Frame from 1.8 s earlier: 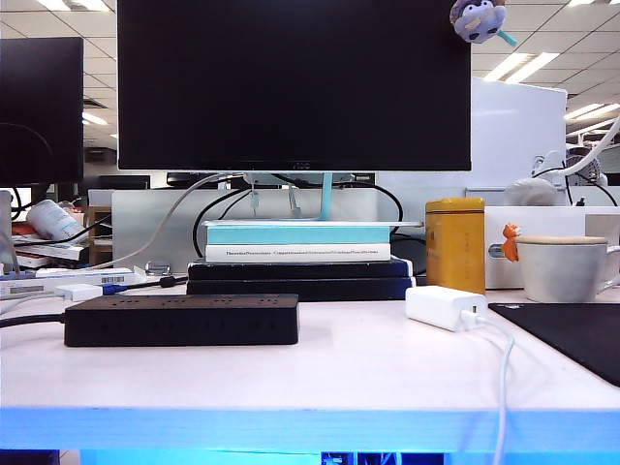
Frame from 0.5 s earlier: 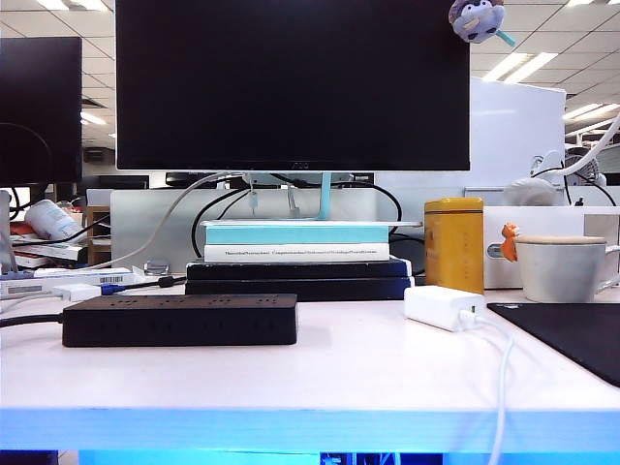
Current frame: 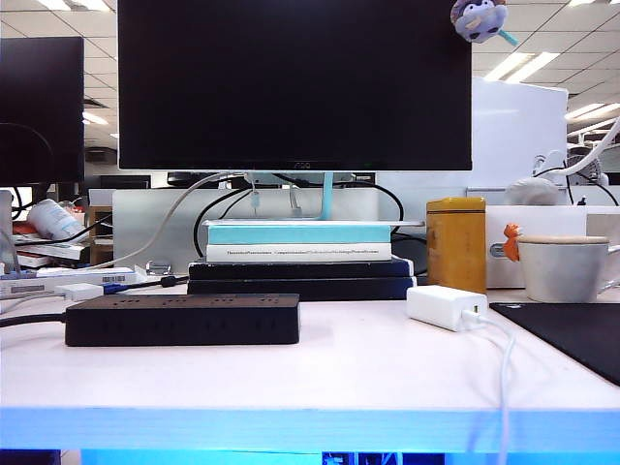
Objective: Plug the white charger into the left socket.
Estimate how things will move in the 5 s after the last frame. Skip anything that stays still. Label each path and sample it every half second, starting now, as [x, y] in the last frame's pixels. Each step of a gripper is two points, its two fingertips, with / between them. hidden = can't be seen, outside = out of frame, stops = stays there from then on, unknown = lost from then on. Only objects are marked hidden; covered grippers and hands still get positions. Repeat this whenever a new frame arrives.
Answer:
white charger: [446, 308] [446, 308] [446, 308] [442, 301] [395, 209] [329, 90] [305, 76] [281, 24] hidden hidden hidden
robot's right gripper: outside [435, 178]/[476, 187] [418, 279]/[469, 281] [431, 320]/[464, 317] [372, 209]/[399, 221] [296, 25]/[307, 64] [281, 70]/[301, 103] outside/[267, 30] outside outside outside

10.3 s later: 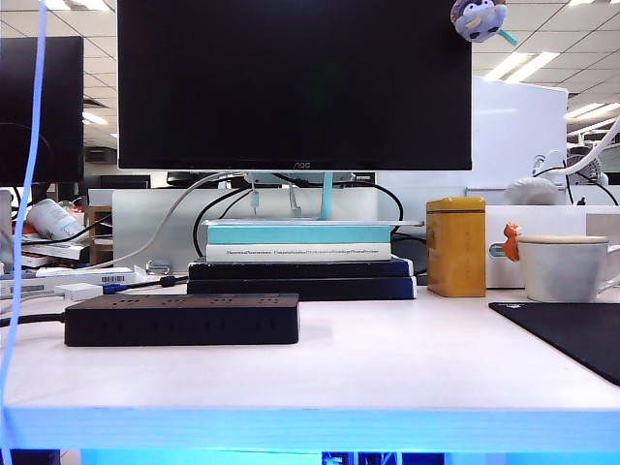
white charger: hidden hidden hidden hidden hidden hidden [240, 18] [223, 80] [199, 158] [206, 217] [208, 243]
robot's left gripper: outside outside outside outside outside [151, 48]/outside [43, 53]/[96, 45] [45, 27]/[97, 13] [53, 27]/[103, 9] [54, 37]/[104, 19] [111, 138]/[158, 115]
robot's right gripper: outside outside outside outside outside outside outside [210, 63]/[221, 86] [177, 149]/[190, 165] [182, 209]/[193, 220] [185, 234]/[196, 243]

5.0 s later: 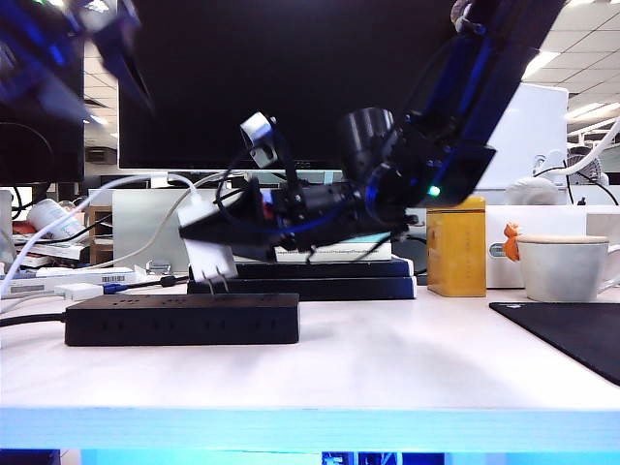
robot's left gripper: [105, 126]/[151, 104] [147, 170]/[193, 149] [126, 171]/[176, 157] [142, 171]/[190, 151] [151, 192]/[193, 167] [186, 172]/[188, 171] [151, 175]/[202, 149] [194, 138]/[201, 132] [194, 185]/[196, 183] [199, 199]/[201, 197] [218, 207]/[220, 206]
robot's right gripper: [184, 231]/[195, 241] [190, 237]/[201, 245] [184, 230]/[195, 239] [187, 241]/[199, 248] [190, 246]/[202, 253] stops

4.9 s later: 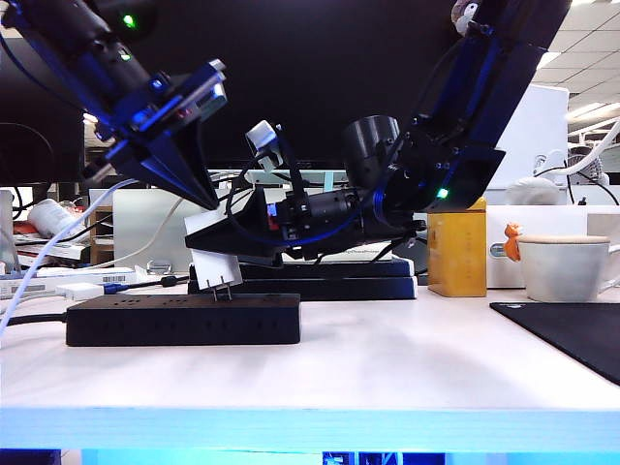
robot's left gripper: [216, 205]/[219, 204] [210, 212]/[212, 211] [221, 210]/[223, 208] [224, 211]/[227, 210] [230, 210]/[233, 209] [217, 238]/[219, 236] [224, 219]/[226, 217] [192, 205]/[194, 204] [192, 224]/[194, 223] [194, 230]/[196, 229] [203, 243]/[206, 242]
robot's right gripper: [191, 247]/[202, 254] [191, 249]/[202, 257] [192, 250]/[203, 258] [201, 251]/[212, 260] [203, 250]/[214, 260] [203, 255]/[215, 267] [205, 270]/[218, 284] stops

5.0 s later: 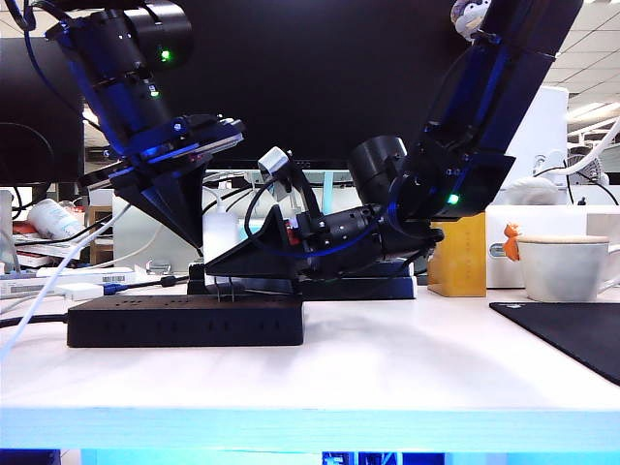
white charger: [223, 253] [223, 252] [222, 251] [221, 250] [221, 250] [222, 248] [223, 246] [219, 194] [221, 159] [224, 147] [221, 155]
robot's left gripper: [203, 243]/[206, 242] [203, 243]/[206, 242] [202, 243]/[205, 242] [199, 220]/[202, 219] [203, 214]/[206, 213] [211, 209]/[214, 208] [211, 209]/[214, 208] [200, 139]/[202, 138] [208, 140]/[209, 139] [212, 139]/[212, 139] [218, 117]/[219, 117]
robot's right gripper: [205, 268]/[218, 282] [203, 253]/[215, 266] [204, 254]/[214, 264] [203, 254]/[212, 260] [205, 258]/[215, 261] [208, 264]/[219, 266] [205, 250]/[216, 256] [204, 181]/[213, 206] [209, 137]/[211, 174] [212, 121]/[212, 158] [209, 131]/[210, 168]

